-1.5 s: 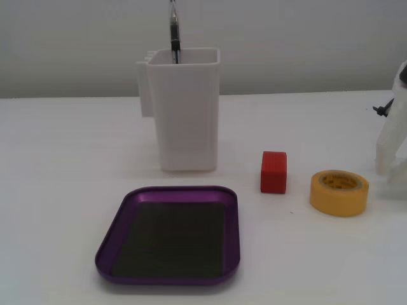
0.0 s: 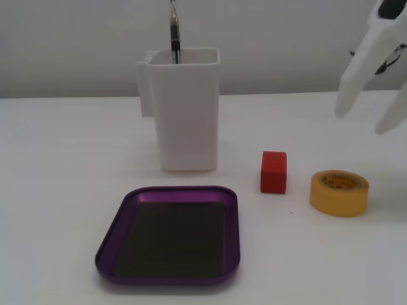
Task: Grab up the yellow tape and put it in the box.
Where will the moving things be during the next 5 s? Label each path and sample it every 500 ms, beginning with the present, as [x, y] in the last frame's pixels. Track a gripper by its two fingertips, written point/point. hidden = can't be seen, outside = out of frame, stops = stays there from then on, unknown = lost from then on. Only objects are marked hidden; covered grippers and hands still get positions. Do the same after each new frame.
yellow tape roll: [339, 193] [338, 193] [349, 194] [353, 177] [316, 137] [190, 156] [177, 214] [183, 240] [177, 245] stops
white robot gripper: [340, 116]/[379, 133] [329, 179]/[393, 179] [348, 195]/[395, 196] [362, 183]/[386, 187] [329, 148]/[354, 157] [199, 166]/[225, 175] [186, 222]/[215, 228] [176, 245]/[223, 247] [153, 215]/[223, 221] outside [345, 86]/[390, 114]

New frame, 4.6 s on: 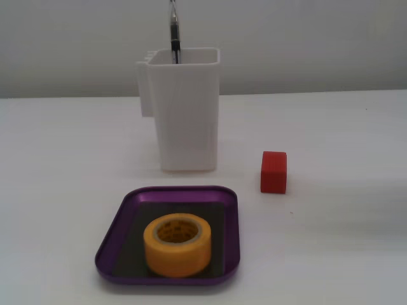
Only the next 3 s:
white robot gripper: outside [345, 86]/[390, 114] [342, 151]/[384, 179] [378, 169]/[387, 180] stops

